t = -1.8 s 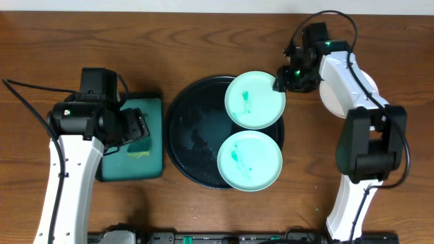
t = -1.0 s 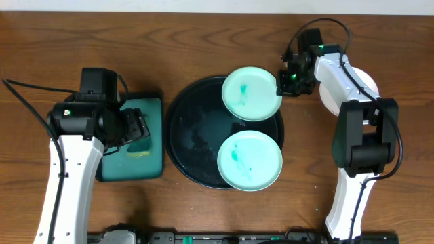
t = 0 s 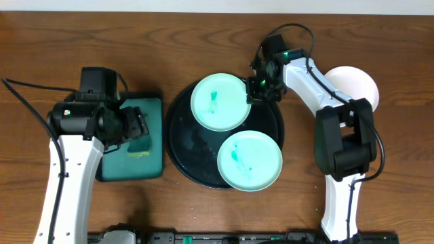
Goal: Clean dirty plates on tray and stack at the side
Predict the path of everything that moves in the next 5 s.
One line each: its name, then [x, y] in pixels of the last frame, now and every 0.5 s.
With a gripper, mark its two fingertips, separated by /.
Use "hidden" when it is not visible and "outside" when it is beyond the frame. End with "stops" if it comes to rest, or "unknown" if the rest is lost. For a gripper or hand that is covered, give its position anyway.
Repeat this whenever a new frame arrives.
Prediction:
mint green plate: [220, 102] [219, 106] [218, 107] [218, 107] [219, 108] [219, 108] [219, 108] [219, 108] [219, 108] [219, 108] [216, 111]
green and yellow sponge: [139, 144] [139, 144] [139, 144] [138, 144] [141, 144] [134, 125] [114, 91] [104, 83] [105, 83] [119, 110] [144, 124]
robot's left gripper: [113, 138]/[140, 127] [123, 129]/[141, 123] [131, 132]/[144, 128] [133, 133]/[137, 132] [138, 132]/[140, 132] [134, 122]/[136, 121] [106, 96]/[108, 96] [100, 97]/[102, 96] [101, 96]/[103, 96] [109, 102]/[111, 101] [144, 115]/[145, 114]

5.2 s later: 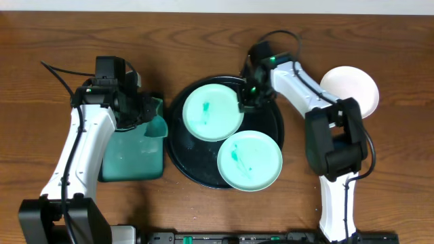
mint green plate: [213, 113] [198, 122] [199, 123] [200, 125] [199, 125] [199, 130] [199, 133] [199, 130] [199, 126] stops
mint green plate: [250, 161] [250, 161] [250, 161] [250, 161] [250, 161] [257, 152] [262, 147] stops
green and yellow sponge: [156, 125] [186, 124] [197, 132] [212, 132] [197, 124] [189, 137] [202, 145] [199, 139] [181, 133] [160, 131] [138, 137]
robot's left gripper: [153, 113]/[154, 113] [184, 110]/[186, 109] [186, 124]/[188, 123] [216, 121]/[217, 121] [185, 113]/[186, 113] [174, 130]/[176, 130] [205, 139]/[206, 138] [200, 126]/[202, 126] [173, 125]/[174, 125] [151, 115]/[152, 115] [130, 126]/[132, 125]
robot's right gripper: [238, 112]/[238, 112] [225, 118]/[225, 118] [226, 119]/[226, 119] [227, 120]/[227, 120] [227, 121]/[227, 121] stops

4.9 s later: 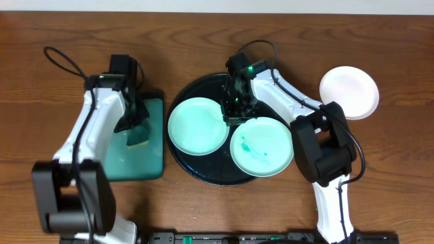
mint green plate: [199, 126] [199, 126] [199, 126] [202, 122] [203, 118] [204, 114] [204, 116] [200, 110] [202, 107] [206, 104] [215, 100]
mint green plate: [262, 147] [262, 147] [262, 147] [262, 147] [262, 147] [262, 147] [265, 144] [267, 141] stops
robot's left gripper: [128, 123]/[130, 123] [123, 134]/[145, 126] [118, 127]/[144, 116] [117, 136]/[146, 125] [117, 137]/[147, 126] stops
robot's right gripper: [228, 124]/[228, 124] [227, 124]/[227, 124] [228, 123]/[228, 123] [234, 112]/[234, 112] [233, 102]/[243, 105] [225, 109]/[234, 110] [228, 109]/[234, 110] [226, 111]/[226, 111] [227, 118]/[227, 118] [233, 105]/[233, 105] [244, 101]/[244, 101]

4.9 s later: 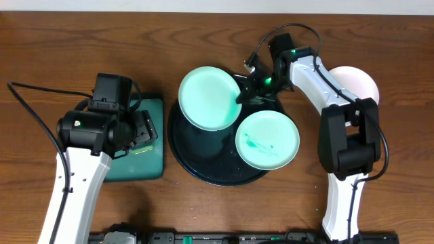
mint green plate: [210, 98] [239, 108] [247, 144] [218, 109] [229, 110] [228, 91] [227, 76] [229, 79] [229, 81] [229, 81] [236, 79]
robot's left gripper: [117, 140]/[147, 129] [117, 140]/[147, 129] [116, 142]/[147, 131] [116, 142]/[146, 131] [116, 142]/[146, 131] [116, 142]/[147, 131] [116, 142]/[147, 131] [116, 142]/[147, 131] [115, 142]/[146, 131] [94, 147]/[122, 130] [94, 147]/[122, 131]
robot's right gripper: [239, 101]/[239, 101] [271, 109]/[271, 109] [278, 138]/[278, 138] [247, 105]/[247, 105] [257, 103]/[257, 103] [252, 85]/[252, 85] [251, 67]/[251, 67] [239, 68]/[239, 68] stops

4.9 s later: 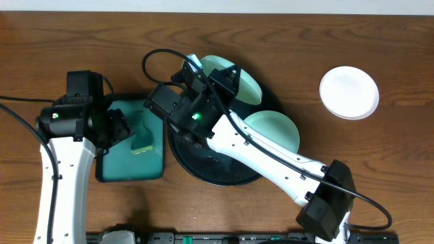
mint green plate: [229, 81] [264, 72] [298, 64] [356, 85] [349, 92] stops
mint green plate: [267, 140] [267, 140] [267, 140] [267, 140] [267, 140] [267, 140] [267, 140] [267, 140] [267, 140] [262, 142] [257, 141]
robot's left gripper: [94, 147]/[122, 131] [96, 147]/[124, 131] [97, 147]/[125, 130] [99, 147]/[127, 130] [99, 147]/[127, 130] [101, 147]/[129, 130] stops
robot's right gripper: [239, 68]/[239, 68] [246, 84]/[246, 84] [317, 72]/[317, 72] [382, 104]/[382, 104] [378, 98]/[382, 103] [344, 89]/[351, 96] [308, 106]/[318, 111] [301, 128]/[311, 132] [290, 124]/[303, 128] [281, 124]/[291, 126] [282, 133]/[282, 133]

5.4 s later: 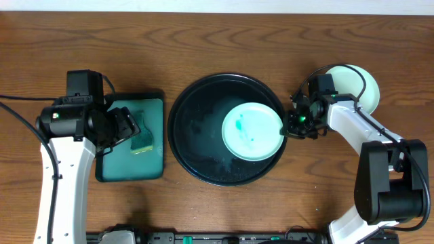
mint green plate: [253, 131] [239, 119] [240, 120] [240, 121] [240, 122] stops
green and yellow sponge: [142, 140] [142, 140] [142, 140] [142, 138] [142, 136] [142, 135] [142, 136] [135, 121] [116, 85] [109, 79] [113, 84]
robot's left gripper: [103, 144]/[131, 128] [112, 140]/[137, 126] [133, 137]/[148, 128] [134, 134]/[149, 125] [131, 124]/[145, 116] [132, 124]/[144, 118] [140, 128]/[141, 127] [139, 128]/[140, 128] [118, 100]/[119, 99] [110, 95]/[112, 95] [114, 102]/[116, 101]
robot's right gripper: [281, 132]/[281, 132] [267, 122]/[267, 122] [268, 124]/[268, 124] [268, 126]/[268, 126] [268, 127]/[268, 127] stops

